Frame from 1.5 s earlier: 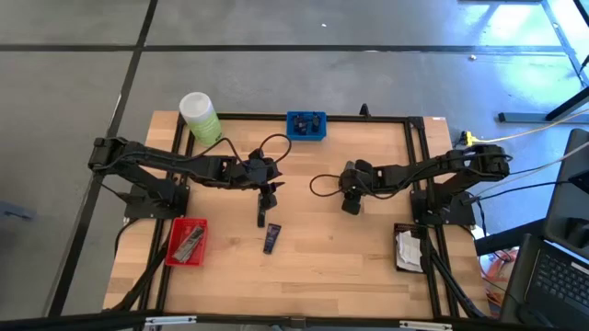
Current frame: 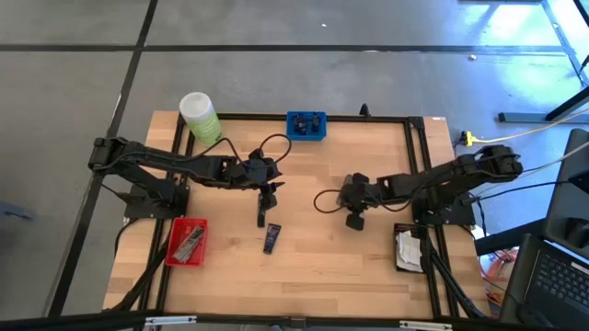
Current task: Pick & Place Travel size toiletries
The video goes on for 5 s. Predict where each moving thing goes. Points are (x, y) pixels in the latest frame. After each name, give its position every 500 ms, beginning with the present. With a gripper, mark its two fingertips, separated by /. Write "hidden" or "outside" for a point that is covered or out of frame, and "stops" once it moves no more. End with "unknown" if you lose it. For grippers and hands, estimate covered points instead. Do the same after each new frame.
grey metal nail file: (344, 191) (345, 190) (345, 190) (345, 189) (345, 188) (344, 189) (338, 198) (331, 207) (329, 211) stops
robot's left gripper: (282, 175)/(284, 183) (282, 175)/(285, 182) (282, 175)/(285, 183) (282, 176)/(285, 183) (282, 176)/(285, 183) (282, 176)/(285, 183) (282, 175)/(285, 182) (284, 175)/(286, 182) (287, 180)/(289, 187) (304, 200)/(304, 208) (310, 210)/(310, 218)
robot's right gripper: (341, 205)/(341, 205) (340, 203)/(340, 202) (340, 187)/(345, 180) (350, 184)/(356, 178) (350, 180)/(357, 174) (357, 177)/(362, 173) (346, 184)/(351, 180) (337, 198)/(342, 193) (336, 205)/(340, 199) (335, 202)/(341, 196) (332, 200)/(337, 195)

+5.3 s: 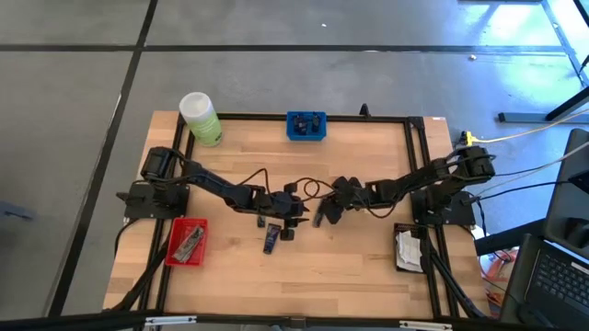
robot's left gripper: (310, 212)/(309, 219) (307, 216)/(307, 223) (302, 217)/(304, 224) (302, 218)/(304, 224) (307, 221)/(309, 228) (306, 221)/(309, 230) (306, 221)/(308, 230) (306, 221)/(308, 230) (306, 222)/(308, 230) (306, 224)/(308, 232) (301, 231)/(303, 239)

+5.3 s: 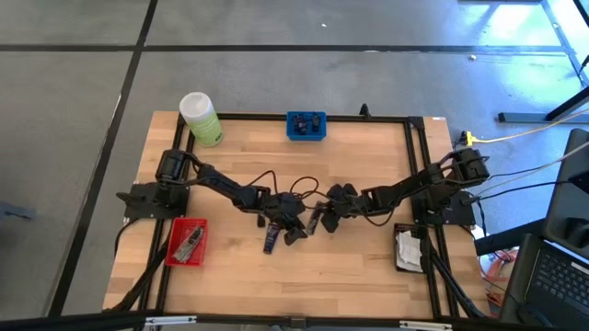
robot's right gripper: (322, 211)/(326, 206) (320, 212)/(324, 206) (319, 212)/(323, 207) (317, 212)/(321, 207) (317, 217)/(320, 211) (317, 215)/(321, 209) (308, 216)/(311, 210) (309, 217)/(311, 213) (312, 218)/(312, 218) (311, 217)/(312, 216) (309, 218)/(311, 212)

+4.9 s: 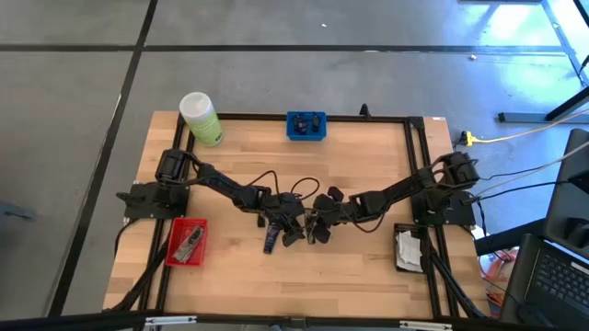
robot's left gripper: (301, 232)/(303, 238) (301, 232)/(303, 238) (301, 232)/(302, 238) (301, 232)/(302, 238) (301, 231)/(303, 237) (302, 230)/(303, 236) (303, 228)/(304, 234) (305, 222)/(307, 229) stops

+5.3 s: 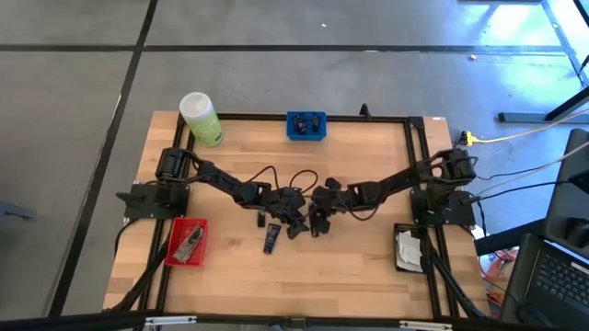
robot's right gripper: (310, 207)/(310, 207) (319, 201)/(319, 201) (325, 206)/(325, 206) (335, 226)/(335, 226) (329, 230)/(329, 230) (324, 230)/(324, 230) (333, 228)/(333, 228) (321, 232)/(321, 232) (316, 228)/(316, 228) (311, 231)/(311, 231) (310, 231)/(310, 231)

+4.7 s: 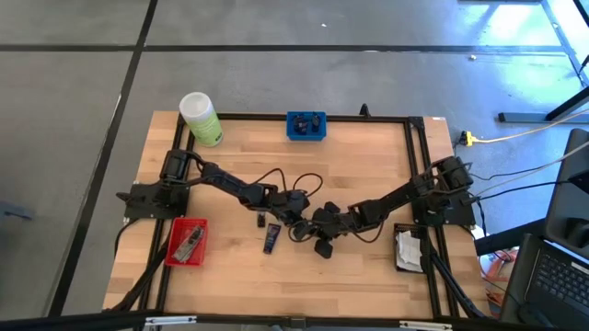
grey metal nail file: (313, 221) (312, 220) (311, 218) (310, 218) (311, 219) (309, 216) (287, 213) (240, 223) (202, 239) (192, 243) (192, 243)
robot's left gripper: (308, 228)/(312, 233) (303, 241)/(305, 246) (303, 235)/(307, 240) (304, 232)/(305, 234) (304, 232)/(304, 233) (297, 226)/(297, 226) (273, 226)/(273, 227) (230, 239)/(230, 239) (193, 256)/(193, 256) (181, 262)/(181, 262) (178, 257)/(178, 257)
robot's right gripper: (310, 231)/(310, 231) (310, 231)/(310, 231) (309, 231)/(309, 231) (309, 233)/(309, 233) (311, 238)/(311, 237) (332, 248)/(332, 244) (335, 241)/(336, 240) stops

